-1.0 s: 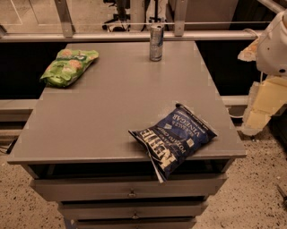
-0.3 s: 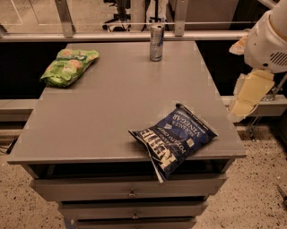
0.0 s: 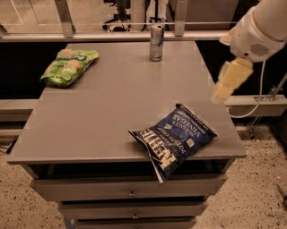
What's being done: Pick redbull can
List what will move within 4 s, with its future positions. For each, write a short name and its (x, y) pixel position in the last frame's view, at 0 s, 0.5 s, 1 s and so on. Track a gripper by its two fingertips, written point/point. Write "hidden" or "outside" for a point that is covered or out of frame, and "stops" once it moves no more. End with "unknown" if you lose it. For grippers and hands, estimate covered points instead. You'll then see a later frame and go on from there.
robot gripper: (216, 101)/(221, 41) (193, 82)/(206, 33) (174, 70)/(191, 30) (165, 63)/(181, 29) (156, 57)/(171, 29) (149, 51)/(163, 30) (148, 46)/(158, 30) (147, 41)/(153, 31) (145, 38)/(150, 30)

